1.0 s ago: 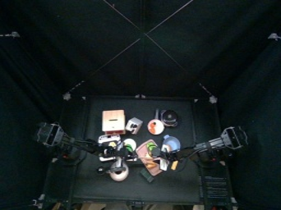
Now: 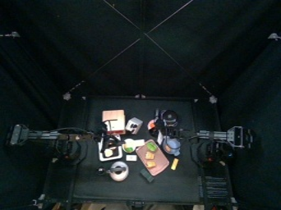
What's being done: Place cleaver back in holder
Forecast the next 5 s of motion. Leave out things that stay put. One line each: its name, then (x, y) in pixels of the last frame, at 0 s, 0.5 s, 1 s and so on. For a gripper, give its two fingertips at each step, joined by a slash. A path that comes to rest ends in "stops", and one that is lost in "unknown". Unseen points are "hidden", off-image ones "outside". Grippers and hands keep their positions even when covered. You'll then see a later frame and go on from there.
toy cleaver: (134, 143) (127, 128) (117, 123) (117, 128) (119, 128) (120, 128) (121, 128) (122, 128) (124, 127) (127, 125) (130, 124)
robot's left gripper: (121, 141)/(121, 144) (118, 128)/(118, 130) (110, 124)/(112, 126) (112, 129)/(114, 131) (113, 129)/(115, 131) (114, 127)/(117, 129) (115, 127)/(118, 129) (116, 127)/(119, 129) (118, 126)/(121, 129) (121, 125)/(123, 127) (123, 122)/(127, 126)
robot's right gripper: (147, 135)/(148, 132) (146, 123)/(146, 122) (142, 119)/(143, 118) stops

